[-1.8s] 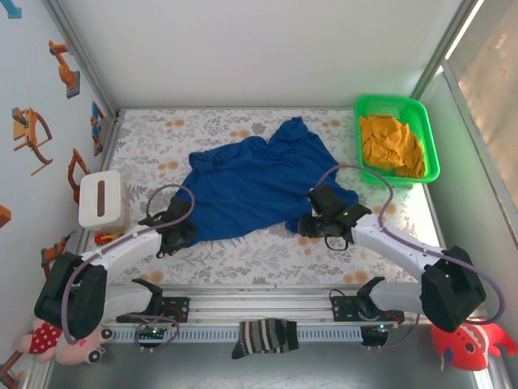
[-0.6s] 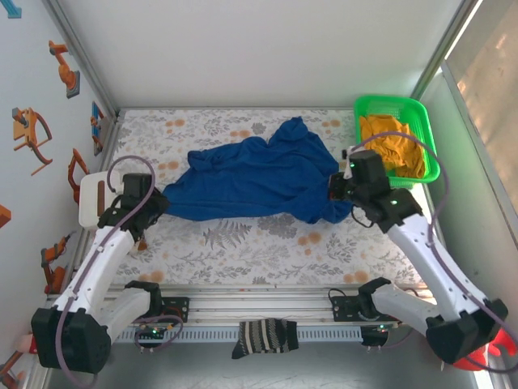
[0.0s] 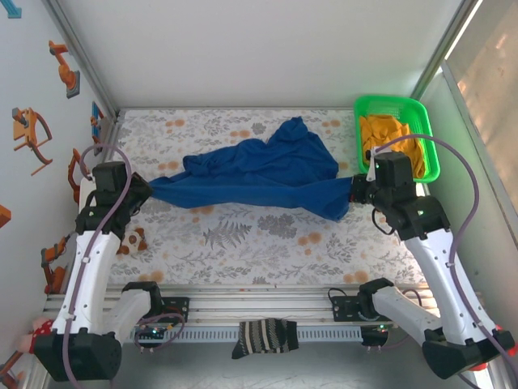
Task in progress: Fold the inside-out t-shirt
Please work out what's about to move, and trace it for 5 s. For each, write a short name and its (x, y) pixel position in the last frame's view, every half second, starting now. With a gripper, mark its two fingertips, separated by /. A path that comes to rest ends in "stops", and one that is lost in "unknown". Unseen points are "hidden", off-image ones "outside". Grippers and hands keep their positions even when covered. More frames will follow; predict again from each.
blue t-shirt: (261, 173) (258, 159) (260, 158) (263, 150) (263, 91) (266, 96) (262, 155) (261, 172) (258, 177) (257, 179) (256, 181)
robot's left gripper: (140, 186)/(140, 186) (133, 146)/(133, 146) (97, 70)/(97, 70) (126, 89)/(126, 89) (138, 49)/(138, 49) (145, 98)/(145, 98) (175, 214)/(175, 214) (165, 237)/(165, 237) (157, 239)/(157, 239) (150, 230)/(150, 230) (148, 233)/(148, 233)
robot's right gripper: (357, 180)/(358, 180) (373, 118)/(373, 118) (421, 57)/(421, 57) (390, 55)/(390, 55) (372, 28)/(372, 28) (376, 88)/(376, 88) (344, 228)/(344, 228) (342, 242)/(342, 242) (342, 249)/(342, 249) (342, 253)/(342, 253) (341, 254)/(341, 254)

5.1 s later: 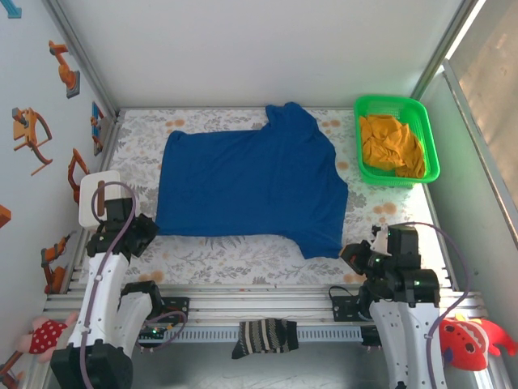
blue t-shirt: (256, 182) (256, 179) (255, 174) (254, 169) (254, 167) (254, 167) (254, 167) (254, 167) (255, 173) (255, 180) (256, 186)
robot's left gripper: (148, 232)/(148, 232) (149, 230)/(149, 230) (148, 215)/(148, 215) (152, 196)/(152, 196) (151, 177)/(165, 164) (156, 212)/(171, 197) (161, 222)/(174, 209) (167, 208)/(167, 208) (164, 229)/(164, 229) (145, 235)/(165, 213) (144, 223)/(165, 202)
robot's right gripper: (340, 254)/(340, 254) (339, 243)/(339, 243) (343, 202)/(343, 202) (341, 177)/(341, 177) (335, 149)/(342, 154) (336, 194)/(345, 200) (332, 197)/(341, 203) (340, 207)/(340, 207) (344, 228)/(346, 229) (322, 214)/(330, 216) (309, 220)/(318, 221)

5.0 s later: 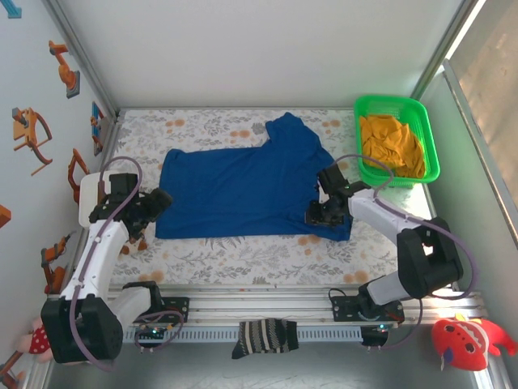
blue t-shirt: (256, 186) (256, 186) (256, 186) (256, 186) (256, 186) (258, 192) (260, 199) stops
robot's left gripper: (144, 223)/(165, 202) (145, 222)/(166, 201) (146, 221)/(167, 200) (148, 224)/(169, 203) (166, 224)/(186, 205) (171, 228)/(189, 209) (150, 203)/(171, 185) (155, 157)/(174, 149) (162, 160)/(180, 155) (176, 163)/(178, 162) (166, 159)/(166, 159)
robot's right gripper: (309, 220)/(318, 221) (308, 205)/(308, 205) (291, 186)/(291, 186) (293, 179)/(302, 179) (315, 213)/(322, 215) (321, 227)/(328, 231) (323, 213)/(330, 217) (316, 188)/(323, 191) (321, 191)/(327, 194) stops

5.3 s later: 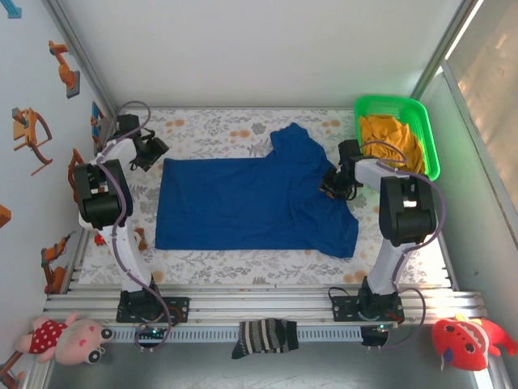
robot's left gripper: (155, 162)/(166, 152) (162, 158)/(172, 149) (185, 203)/(198, 193) (183, 224)/(196, 213) (180, 232)/(193, 220) (178, 231)/(192, 219) (179, 236)/(192, 224) (179, 232)/(191, 220) (179, 230)/(193, 216) (174, 222)/(193, 205) (178, 230)/(197, 214)
robot's right gripper: (322, 189)/(328, 193) (324, 188)/(329, 191) (328, 202)/(333, 206) (327, 221)/(332, 226) (334, 224)/(341, 230) (343, 237)/(352, 244) (347, 245)/(347, 245) (353, 235)/(353, 235) (347, 222)/(353, 226) (339, 215)/(343, 218) (334, 230)/(338, 235)

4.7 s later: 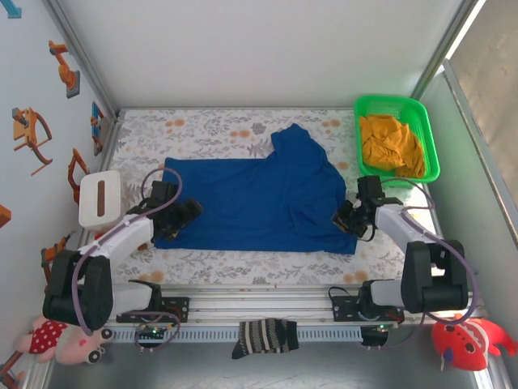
robot's left gripper: (177, 228)/(196, 212) (175, 238)/(194, 221) (147, 188)/(170, 171) (151, 173)/(173, 161) (155, 177)/(176, 164) (157, 176)/(178, 164) (154, 176)/(175, 163) (157, 172)/(174, 163) (165, 170)/(179, 165) (172, 167)/(172, 167) (168, 162)/(168, 162)
robot's right gripper: (335, 221)/(338, 225) (336, 235)/(339, 240) (339, 157)/(346, 166) (320, 124)/(329, 130) (302, 130)/(311, 133) (295, 130)/(302, 133) (297, 135)/(297, 135) (304, 113)/(304, 113) (303, 117)/(303, 117) (304, 120)/(304, 120) (313, 113)/(313, 113)

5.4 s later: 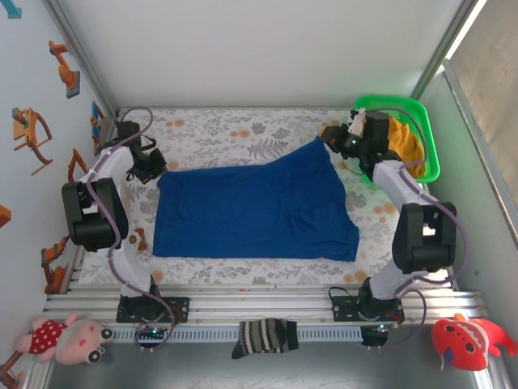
blue t-shirt: (259, 208) (257, 216) (257, 221) stops
robot's left gripper: (164, 171)/(164, 171) (165, 191)/(165, 191) (164, 198)/(164, 198) (150, 198)/(166, 184) (169, 196)/(187, 184) stops
robot's right gripper: (320, 133)/(320, 133) (331, 172)/(331, 172) (335, 206)/(335, 206) (335, 212)/(343, 218) (302, 191)/(311, 195) (301, 198)/(301, 198) (297, 194)/(297, 194) (294, 237)/(304, 238) (317, 221)/(329, 224) (314, 226)/(325, 229) (323, 224)/(323, 224)

